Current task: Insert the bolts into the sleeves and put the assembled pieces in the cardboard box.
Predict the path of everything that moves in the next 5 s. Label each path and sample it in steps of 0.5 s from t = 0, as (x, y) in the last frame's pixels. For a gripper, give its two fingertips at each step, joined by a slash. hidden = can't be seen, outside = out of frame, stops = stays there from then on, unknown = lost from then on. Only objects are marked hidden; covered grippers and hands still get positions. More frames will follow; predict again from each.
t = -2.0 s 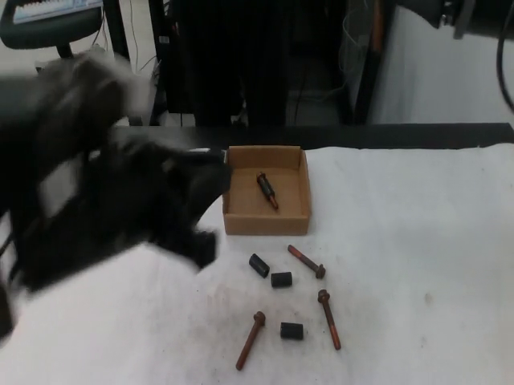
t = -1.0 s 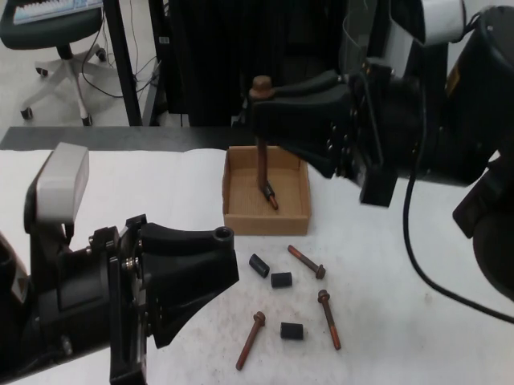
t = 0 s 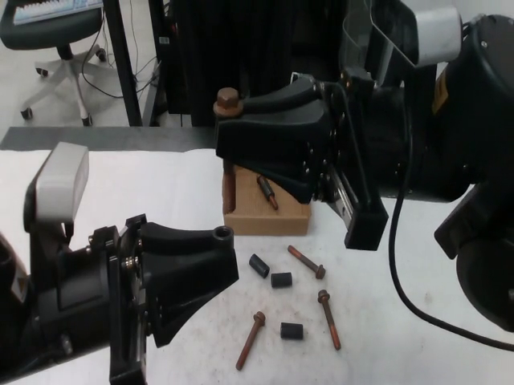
rusty bolt: (229, 150) (228, 179) (222, 184) (221, 183) (220, 195) (221, 223) (223, 254) (218, 242) (230, 185) (251, 142) (247, 177)
black sleeve: (224, 243) (226, 248) (226, 249) (225, 247) (224, 238) (223, 237) (223, 238) (219, 226) (232, 174) (253, 134) (250, 169)
left gripper: (236, 265)/(230, 245) (238, 269)/(231, 250) (238, 270)/(231, 251) (237, 268)/(231, 249) (236, 260)/(230, 240) (236, 258)/(229, 238) (235, 259)/(229, 238) (231, 241)/(225, 224) (240, 183)/(234, 172) (258, 137)/(250, 131) (255, 171)/(246, 165)
right gripper: (218, 139)/(222, 119) (218, 169)/(222, 150) (210, 175)/(214, 155) (209, 173)/(213, 153) (209, 185)/(213, 164) (213, 191)/(214, 163) (217, 195)/(214, 159) (246, 134)/(246, 113) (275, 82)/(278, 73) (293, 73)/(296, 64) (300, 70)/(304, 62)

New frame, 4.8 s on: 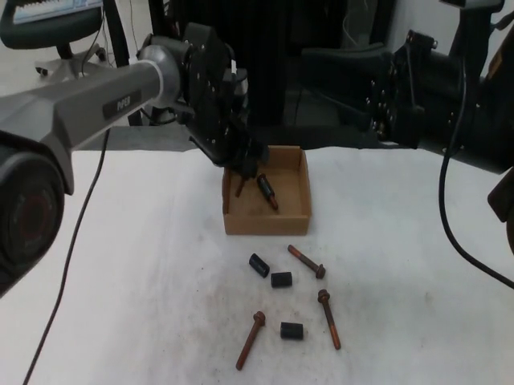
rusty bolt: (246, 178) (248, 176) (251, 193) (252, 203) (252, 203) (252, 202) (252, 202) hidden hidden hidden hidden
black sleeve: (249, 169) (251, 168) (253, 188) (254, 200) (254, 200) (254, 200) (254, 200) hidden hidden hidden hidden
left gripper: (254, 172)/(245, 166) (257, 170)/(247, 164) (258, 126)/(246, 119) (226, 99)/(213, 93) (190, 194)/(182, 188) (223, 334)/(221, 326) (253, 323)/(241, 317) (253, 318)/(231, 312) (267, 333)/(248, 321) (264, 341)/(245, 327) (260, 350)/(242, 335)
right gripper: (300, 70)/(304, 62) (300, 70)/(304, 62) (298, 78)/(302, 69) (305, 129)/(308, 121) (331, 237)/(332, 230) (360, 278)/(359, 271) (375, 248)/(374, 240) (381, 245)/(379, 237) stops

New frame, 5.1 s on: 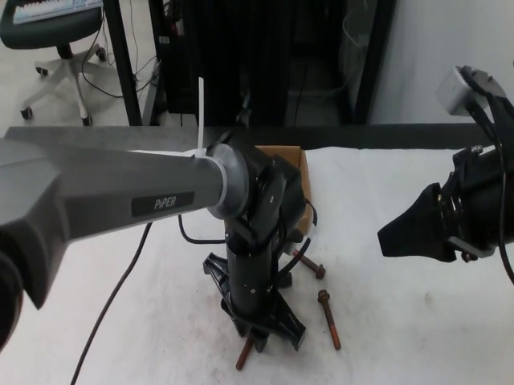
rusty bolt: (251, 340) (251, 337) (243, 268) (194, 156) (158, 237) (129, 301) (129, 301) (130, 303) (130, 304) (160, 259) (198, 204)
black sleeve: hidden (292, 330) (292, 330) (292, 330) (292, 330) (292, 330) (292, 330) (290, 334) (290, 337) (274, 300) (254, 254)
left gripper: (259, 351)/(242, 337) (258, 342)/(248, 334) (251, 271)/(241, 264) (205, 146)/(198, 136) (170, 226)/(161, 216) (142, 290)/(131, 279) (142, 290)/(131, 279) (143, 292)/(132, 281) (143, 293)/(132, 282) (170, 248)/(158, 236) (204, 191)/(191, 180)
right gripper: (381, 248)/(379, 240) (381, 248)/(379, 240) (374, 253)/(372, 245) (354, 264)/(363, 241) (322, 310)/(327, 285) (297, 350)/(299, 323) (297, 357)/(299, 327) (293, 353)/(294, 325) (291, 350)/(292, 329) (272, 314)/(273, 295) (249, 269)/(249, 251)

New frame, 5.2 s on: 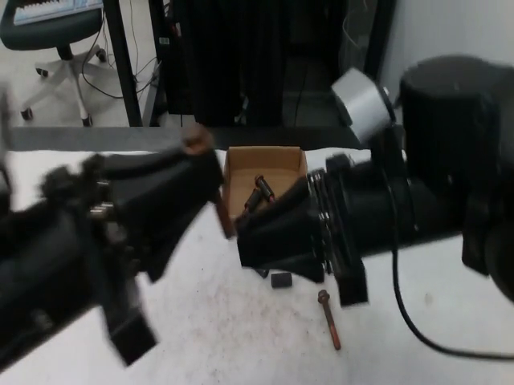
rusty bolt: (213, 181) (242, 186) (234, 182) (235, 183) (238, 191) (238, 194) (240, 196) (241, 198) (240, 200) (243, 218) (245, 228)
black sleeve: (246, 235) (260, 283) (258, 251) (258, 264) (258, 260) (258, 257) (257, 255) (257, 255) (258, 257) (250, 267) (248, 256)
left gripper: (218, 168)/(205, 157) (250, 175)/(239, 163) (242, 171)/(231, 159) (242, 171)/(232, 160) (245, 178)/(234, 166) (245, 180)/(234, 168) (247, 181)/(236, 169) (249, 183)/(238, 172) (248, 185)/(237, 173) (253, 204)/(243, 191) (255, 212)/(245, 198)
right gripper: (240, 251)/(239, 233) (255, 305)/(252, 285) (252, 275)/(250, 254) (253, 289)/(250, 267) (252, 284)/(250, 262) (252, 282)/(250, 260) (252, 280)/(250, 258) (251, 279)/(250, 257) (252, 282)/(250, 260) (245, 292)/(243, 270) (242, 282)/(241, 260)

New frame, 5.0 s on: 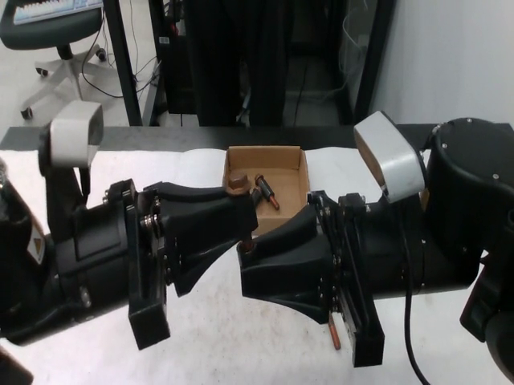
rusty bolt: (245, 228) (249, 271) (249, 273) (256, 254) (279, 166) (268, 154) (273, 175) (277, 189) (284, 194) (288, 194) hidden
black sleeve: (248, 256) (247, 253) (247, 256) (252, 237) (276, 154) (264, 145) (270, 168) (276, 185) (285, 191) (290, 191) hidden
left gripper: (255, 212)/(245, 198) (262, 252)/(247, 212) (223, 204)/(209, 177) (198, 174)/(185, 157) (186, 164)/(180, 157) (188, 175)/(182, 168) (188, 175)/(182, 169) (189, 178)/(183, 172) (189, 181)/(184, 174) (190, 182)/(184, 176) (192, 201)/(187, 194)
right gripper: (242, 282)/(241, 260) (240, 278)/(240, 257) (240, 280)/(240, 258) (245, 259)/(245, 240) (267, 166)/(271, 155) (259, 149)/(267, 143) (265, 169)/(275, 163) (269, 175)/(284, 166) (276, 153)/(292, 145) (292, 202)/(299, 188) (281, 293)/(284, 272)

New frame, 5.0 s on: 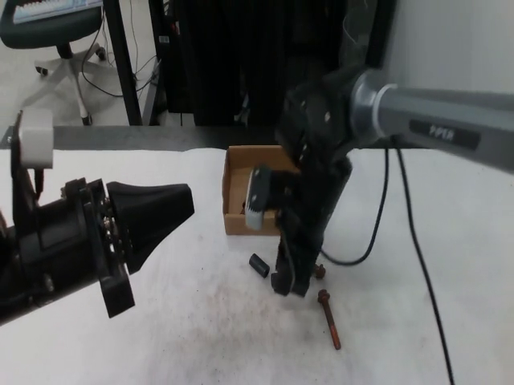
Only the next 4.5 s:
black sleeve: (281, 280) hidden (281, 280) (281, 280) (281, 279) (279, 278) (297, 237) (347, 133) (389, 52) (392, 62)
left gripper: (192, 201)/(187, 194) (192, 208)/(187, 201) (192, 208)/(187, 201) (192, 208)/(187, 201) (192, 208)/(187, 201) (192, 208)/(187, 201) (209, 219)/(205, 211) (252, 247)/(251, 238) (285, 270)/(286, 261) (276, 279)/(276, 267)
right gripper: (281, 293)/(284, 272) (273, 289)/(277, 267) (283, 293)/(286, 270) (286, 294)/(288, 271) (283, 292)/(286, 272) (279, 291)/(282, 273) (294, 250)/(298, 233) (344, 149)/(345, 133) (385, 70)/(383, 56) (388, 81)/(386, 67)

